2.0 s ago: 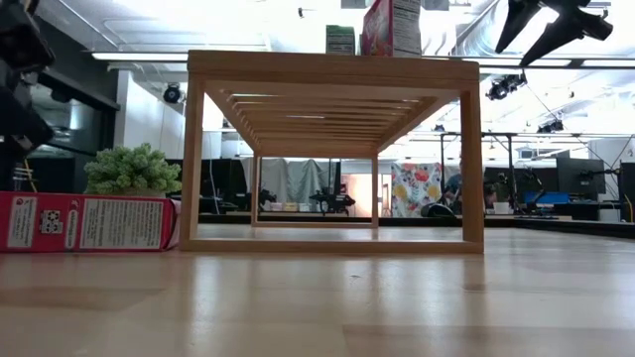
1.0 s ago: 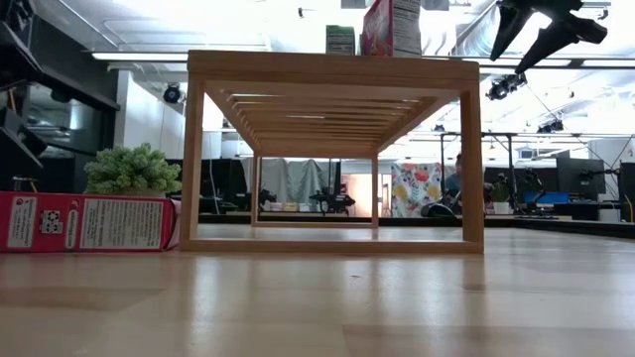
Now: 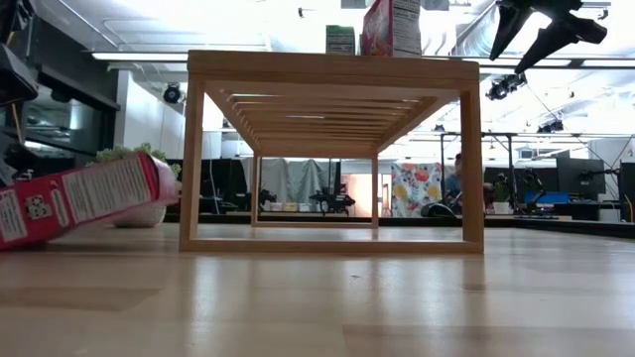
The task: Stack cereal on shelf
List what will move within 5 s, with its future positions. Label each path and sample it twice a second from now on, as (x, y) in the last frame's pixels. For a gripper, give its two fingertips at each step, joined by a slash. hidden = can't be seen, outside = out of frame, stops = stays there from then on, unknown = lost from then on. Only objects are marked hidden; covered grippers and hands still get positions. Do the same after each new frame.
red Froot Loops cereal box: (79, 201) (42, 176) (56, 168) (65, 168) (91, 170) (94, 172) (100, 172) (101, 172) (98, 175) (80, 192) (62, 210)
robot's left gripper: (3, 211)/(3, 211) outside (13, 174)/(13, 174) (34, 172)/(34, 172) (44, 168)/(44, 168) (40, 171)/(40, 171) outside (128, 39)/(56, 18) (146, 90)/(76, 92) (152, 121)/(86, 125) (153, 120)/(89, 124)

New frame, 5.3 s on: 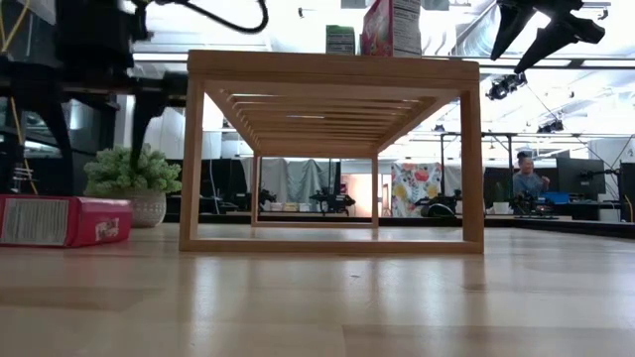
red Froot Loops cereal box: (52, 220) (52, 220) (52, 220) (52, 220) (44, 221) (36, 222) (32, 223) (40, 227) (40, 227) (43, 227) (59, 228)
robot's left gripper: (133, 170)/(76, 173) (100, 133)/(92, 132) (21, 162)/(21, 162) (85, 204)/(85, 204) (141, 146)/(141, 146) (49, 171)/(49, 171) (24, 219)/(24, 219) (16, 183)/(16, 183) (9, 122)/(9, 122) outside outside
robot's right gripper: (492, 62)/(514, 74) (492, 62)/(514, 74) (492, 62)/(513, 74) (491, 62)/(511, 73) (491, 62)/(511, 73) (491, 62)/(511, 73) (491, 62)/(511, 73) (491, 62)/(511, 73) (491, 63)/(510, 72) (488, 61)/(507, 70) (480, 55)/(499, 66)

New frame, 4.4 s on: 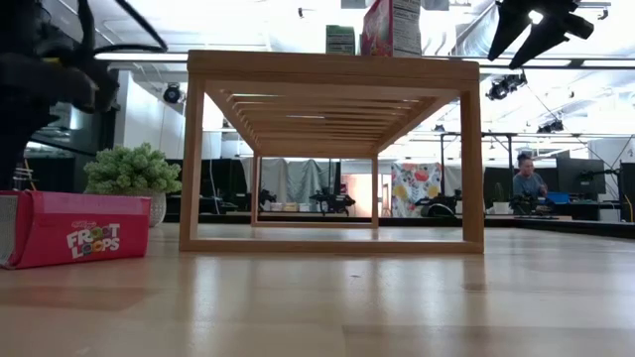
red Froot Loops cereal box: (40, 227) (56, 228) (72, 228) (75, 228) (75, 228) (75, 228) (75, 228) (78, 228) (73, 222) (32, 192) (10, 174)
robot's right gripper: (489, 62)/(508, 70) (484, 58)/(503, 68) (464, 41)/(483, 58) (451, 61)/(472, 76) (449, 66)/(470, 80) stops

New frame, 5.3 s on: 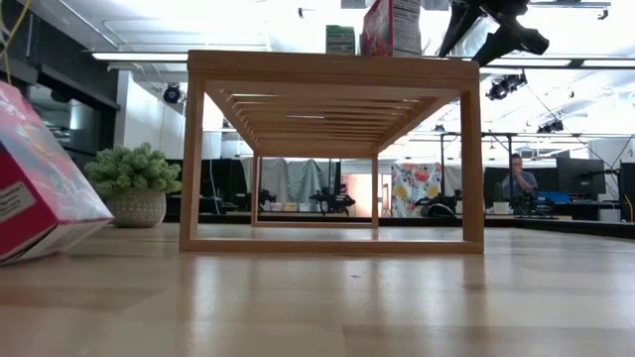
red Froot Loops cereal box: (12, 174) (32, 157) (83, 159) (84, 159) (72, 158) (67, 158) stops
robot's left gripper: outside outside (27, 160)/(27, 160) (47, 161)/(47, 161) outside outside outside outside outside (142, 51)/(38, 54) (131, 100)/(42, 103)

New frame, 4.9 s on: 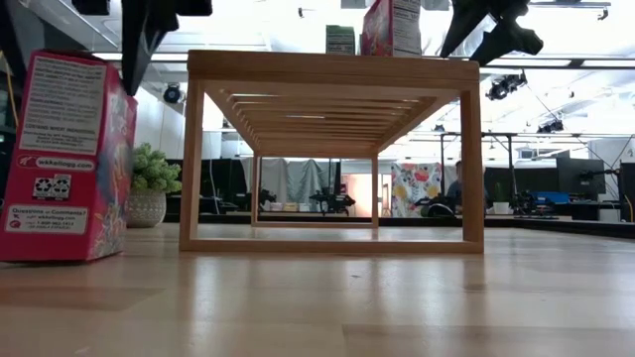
red Froot Loops cereal box: (65, 158) (67, 153) (68, 150) hidden hidden (337, 5) (353, 4) (360, 8) stops
robot's left gripper: (129, 98)/(39, 101) (142, 105)/(48, 110) (109, 55)/(71, 50) outside outside outside/(317, 0) outside outside/(332, 5) outside outside outside
robot's right gripper: (443, 58)/(461, 75) (441, 58)/(460, 75) (441, 56)/(460, 74) (442, 55)/(460, 73) (441, 55)/(459, 73) (437, 52)/(455, 71) (437, 52)/(455, 71) (437, 52)/(455, 71) (440, 52)/(456, 69) (433, 38)/(447, 57) (422, 22)/(435, 45)

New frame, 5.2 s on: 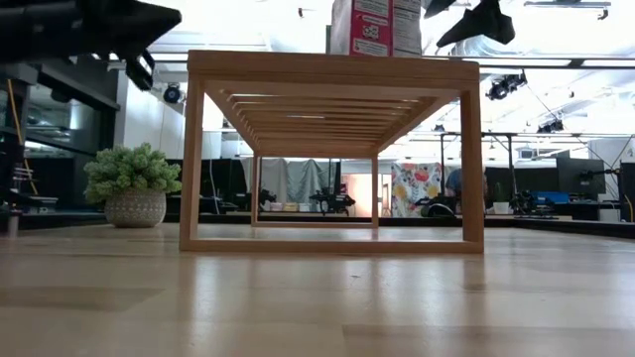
robot's left gripper: (182, 17)/(182, 17) (173, 51)/(173, 51) (173, 55)/(173, 55) (173, 56)/(173, 55) (173, 57)/(173, 56) (173, 57)/(173, 56) (163, 52)/(163, 51) stops
robot's right gripper: (425, 20)/(436, 45) (464, 43)/(471, 63) (476, 84)/(476, 84) (485, 111)/(485, 111) (491, 130)/(491, 130) stops

